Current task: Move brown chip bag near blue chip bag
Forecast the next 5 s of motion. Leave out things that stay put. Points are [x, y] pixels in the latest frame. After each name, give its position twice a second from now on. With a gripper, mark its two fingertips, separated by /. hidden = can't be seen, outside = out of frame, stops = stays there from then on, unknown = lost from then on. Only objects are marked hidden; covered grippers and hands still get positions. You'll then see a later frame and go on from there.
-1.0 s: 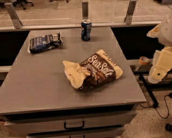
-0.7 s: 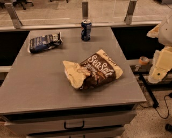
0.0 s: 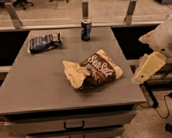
brown chip bag: [93, 71] [93, 71] [93, 71] [93, 71] [93, 71] [92, 70] [92, 66] [88, 60] [77, 51] [70, 47] [66, 46]
robot gripper: [134, 82]/[139, 40] [109, 82]/[121, 41] [95, 79]/[110, 39] [92, 86]/[103, 44] [87, 92]/[94, 53] [82, 90]/[88, 60] [81, 77]/[83, 61] [77, 64]/[77, 58] [67, 50]/[69, 46] [61, 44]/[62, 39] [56, 43]/[58, 38]

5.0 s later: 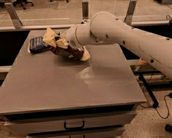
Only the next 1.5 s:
brown chip bag: [66, 46] [61, 53] [56, 60] [53, 64]
robot gripper: [56, 43]/[58, 38] [58, 48]/[68, 37] [60, 53]/[77, 35] [62, 56]/[83, 34]

